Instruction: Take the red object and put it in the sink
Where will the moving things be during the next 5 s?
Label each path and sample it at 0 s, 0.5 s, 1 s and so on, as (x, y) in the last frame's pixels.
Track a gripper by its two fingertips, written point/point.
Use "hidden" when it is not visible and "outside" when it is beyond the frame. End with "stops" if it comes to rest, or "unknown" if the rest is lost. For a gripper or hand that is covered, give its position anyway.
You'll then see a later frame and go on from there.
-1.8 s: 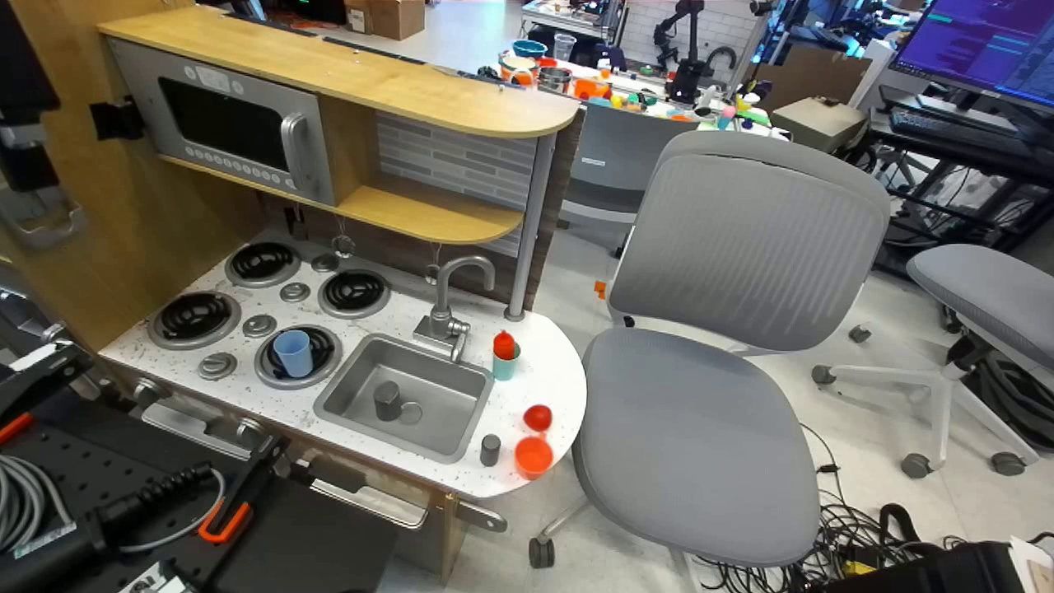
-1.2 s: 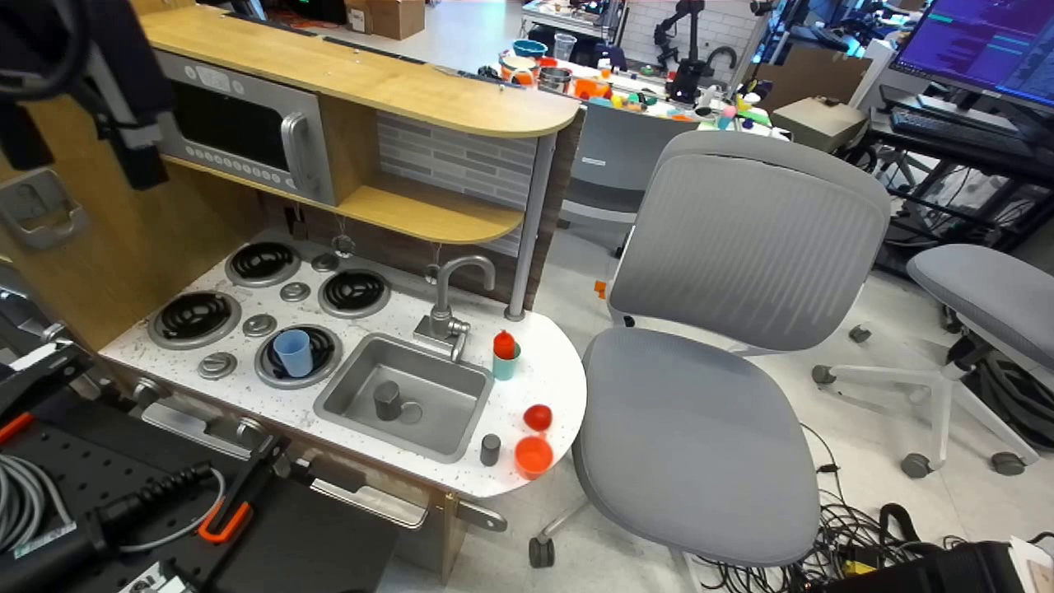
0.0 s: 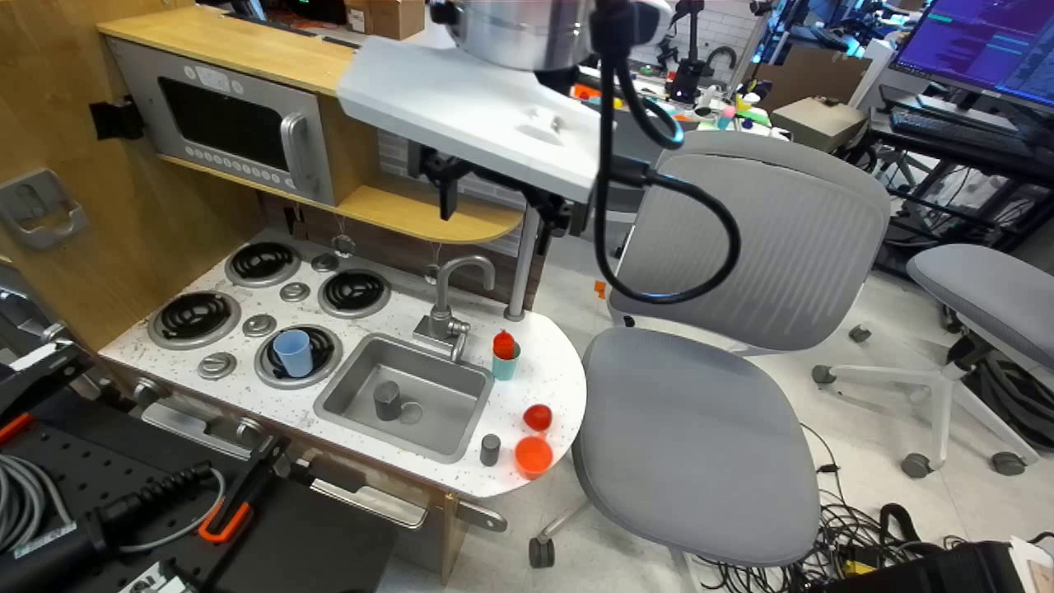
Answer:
gripper: (538, 246)/(452, 214) (613, 278)/(539, 244) (608, 322)/(542, 297) (604, 367)/(542, 347) (607, 410)/(548, 393) (593, 421)/(537, 407) (569, 425)/(516, 411) (562, 422)/(510, 410) (560, 426)/(509, 415) (543, 417)/(515, 411) (549, 405)/(521, 400)

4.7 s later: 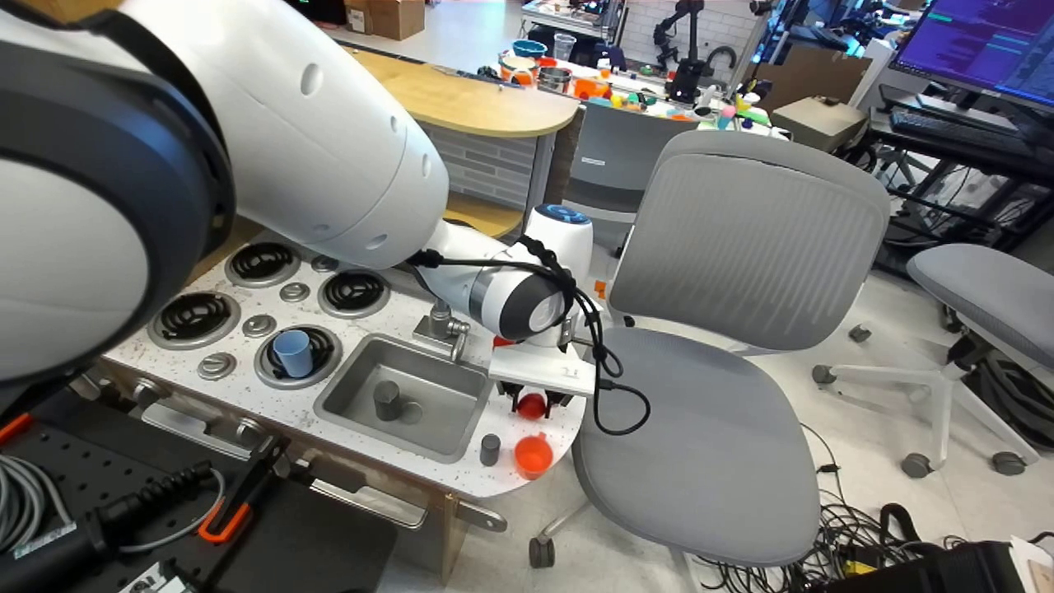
red toy tomato: (532, 405) (531, 397) (492, 371) (466, 373) (463, 381) (449, 373) (437, 380) (428, 390) (427, 408) (425, 418) (425, 418)
gripper: (545, 411)/(517, 406) (547, 404)/(518, 398) (508, 378)/(480, 373) (478, 381)/(450, 373) (476, 388)/(448, 379) (462, 381)/(435, 372) (449, 388)/(423, 378) (441, 399)/(417, 388) (440, 418)/(416, 407) (438, 429)/(414, 419) (443, 422)/(410, 408)

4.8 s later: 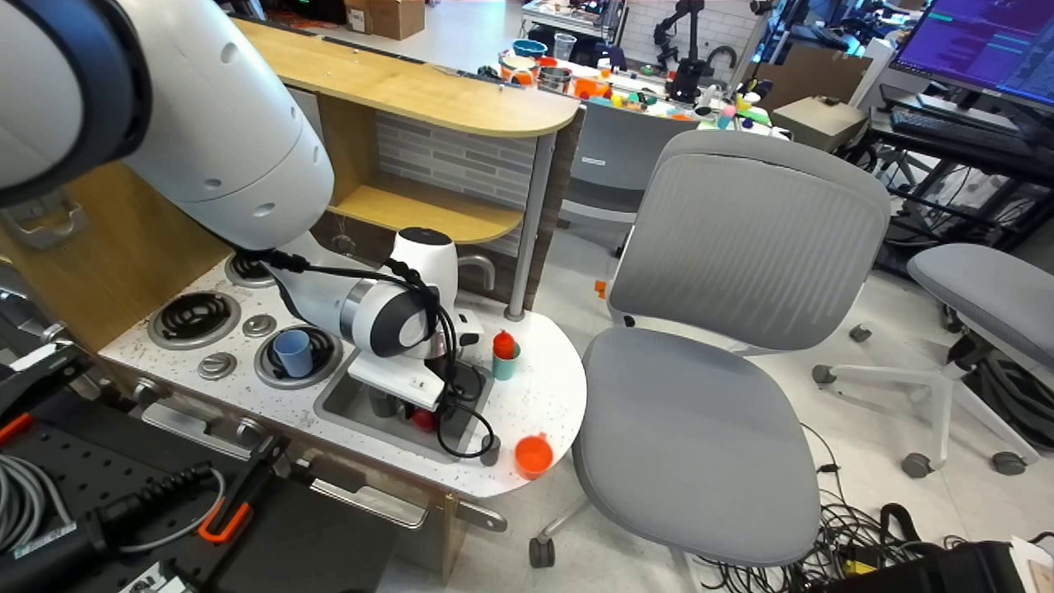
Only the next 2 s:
gripper: (438, 425)/(413, 414) (453, 417)/(410, 400) (463, 402)/(418, 383) (480, 392)/(429, 368) (531, 375)/(468, 343)

